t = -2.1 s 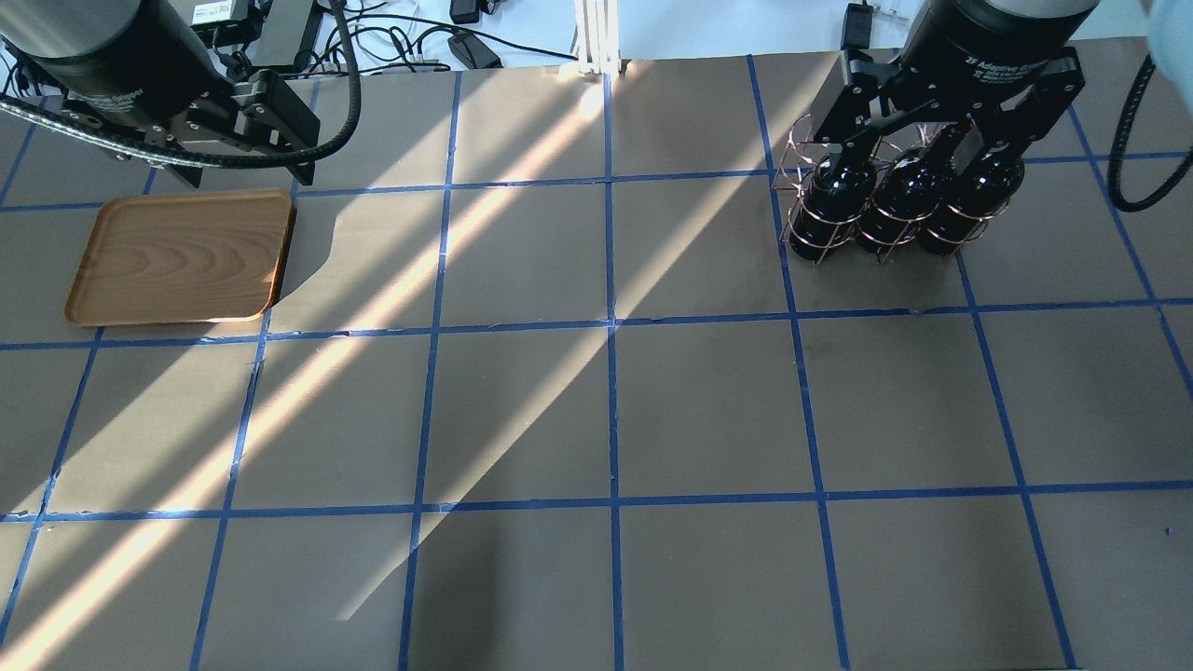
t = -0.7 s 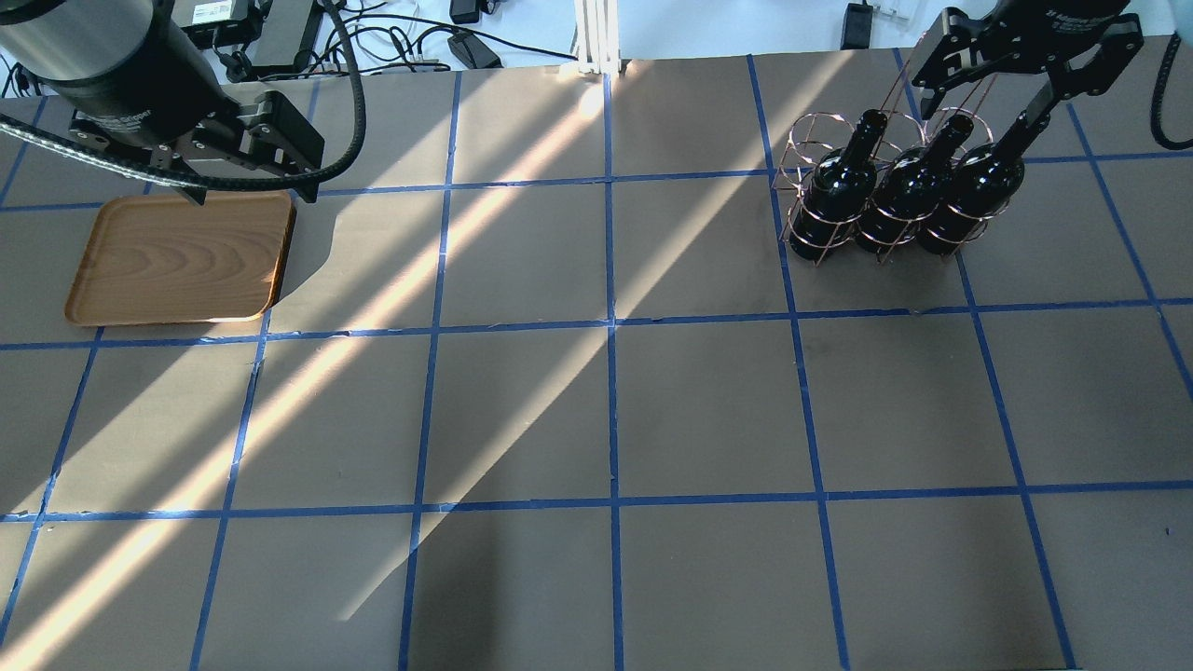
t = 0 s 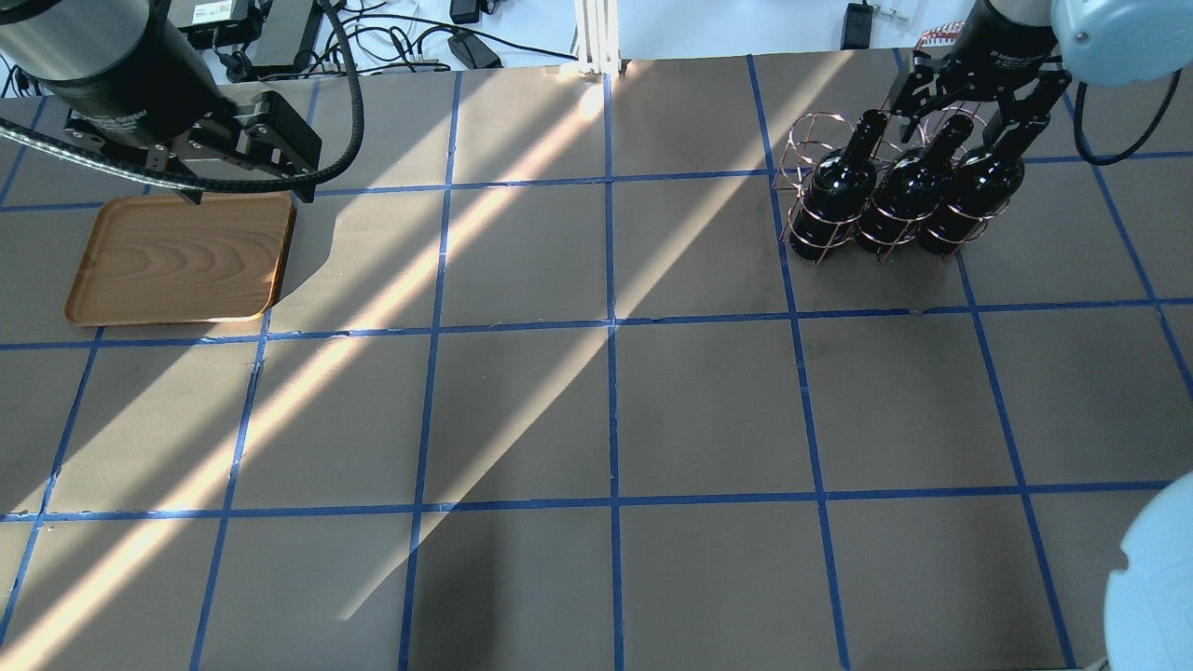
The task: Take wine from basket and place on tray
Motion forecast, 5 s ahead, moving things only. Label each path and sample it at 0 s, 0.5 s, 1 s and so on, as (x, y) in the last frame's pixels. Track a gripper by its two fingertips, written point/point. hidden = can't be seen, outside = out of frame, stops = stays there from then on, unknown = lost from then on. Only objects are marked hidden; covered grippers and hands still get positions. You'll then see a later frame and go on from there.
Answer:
dark wine bottle: (910, 190) (910, 190) (934, 162) (973, 140) (946, 198) (843, 258) (731, 250) (633, 254) (587, 281) (564, 304) (557, 311)
robot's right gripper: (909, 134)/(990, 138) (924, 143)/(965, 145) (962, 102)/(994, 103) (1025, 53)/(1064, 53) (999, 127)/(1039, 128) (863, 192)/(900, 192) (730, 192)/(762, 193) (624, 205)/(653, 206) (575, 234)/(603, 235) (550, 263)/(579, 264) (544, 267)/(572, 269)

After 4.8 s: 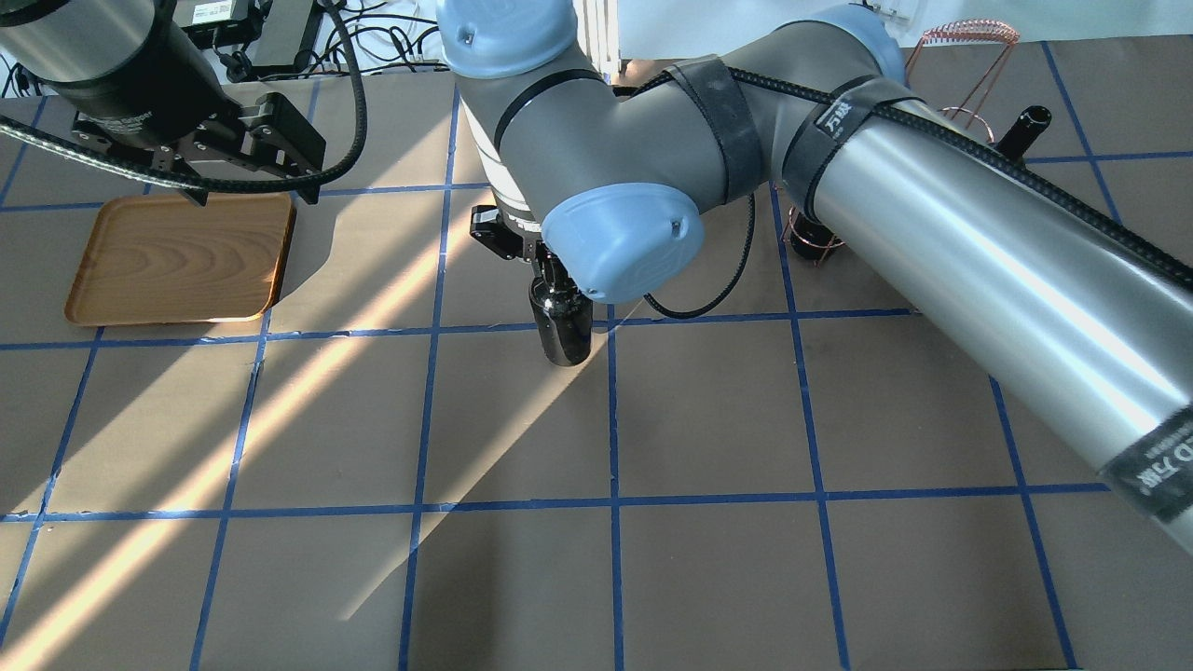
robot's left gripper: (207, 193)/(310, 192) (208, 193)/(311, 192) (207, 193)/(310, 193) (196, 196)/(300, 195) (196, 200)/(300, 196) (263, 212)/(365, 206) (393, 198)/(486, 193) (485, 213)/(569, 213) (498, 238)/(575, 240) (502, 263)/(569, 266) (509, 271)/(560, 274)
robot's right gripper: (547, 267)/(575, 268) (540, 269)/(568, 270) (534, 269)/(573, 271) (503, 234)/(594, 241) (620, 174)/(720, 185) (791, 161)/(899, 170) (810, 194)/(920, 203) (820, 181)/(930, 187) (824, 151)/(934, 157) (825, 151)/(934, 156) (818, 138)/(926, 142)

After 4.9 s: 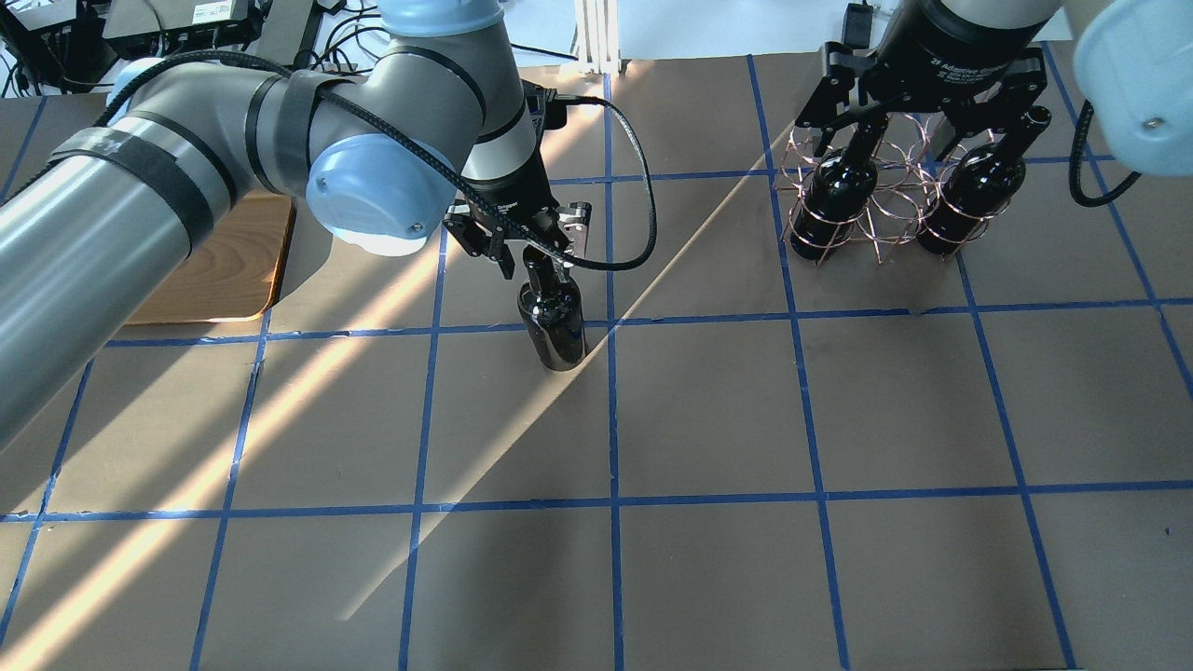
dark wine bottle: (552, 313) (552, 313) (552, 313) (535, 279) (434, 236) (290, 193) (174, 207) (123, 220) (121, 222) (129, 218) (137, 215)
robot's left gripper: (509, 271)/(560, 273) (513, 272)/(559, 274) (526, 272)/(554, 273) (514, 244)/(543, 246) (419, 169)/(448, 170) (227, 132)/(256, 132) (92, 145)/(119, 147) (46, 158)/(70, 161) (46, 167)/(70, 169) (56, 164)/(79, 166) (64, 162)/(86, 164)
robot's right gripper: (821, 145)/(929, 150) (814, 122)/(921, 122) (816, 125)/(922, 122) (814, 133)/(920, 130) (813, 151)/(917, 149) (815, 131)/(920, 129) (812, 111)/(916, 110) stops

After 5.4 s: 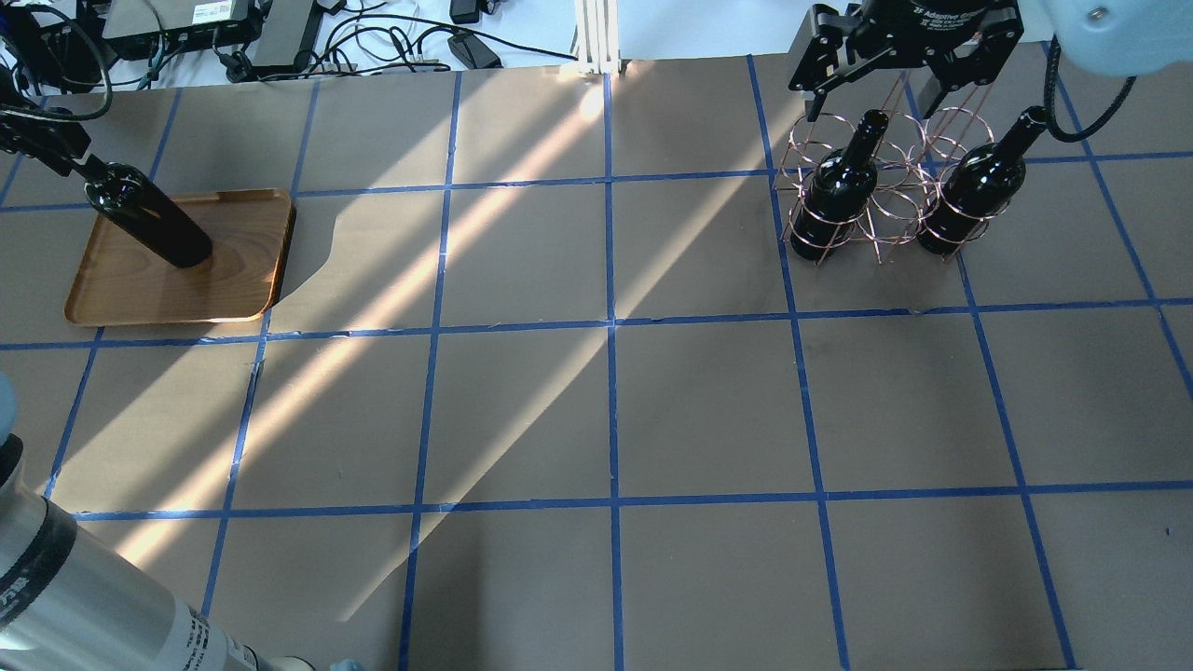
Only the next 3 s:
robot's left gripper: (62, 161)/(87, 163) (13, 146)/(78, 152) outside/(69, 146) (139, 142)/(239, 138) (252, 168)/(354, 166) (291, 175)/(393, 177) (265, 169)/(367, 168)

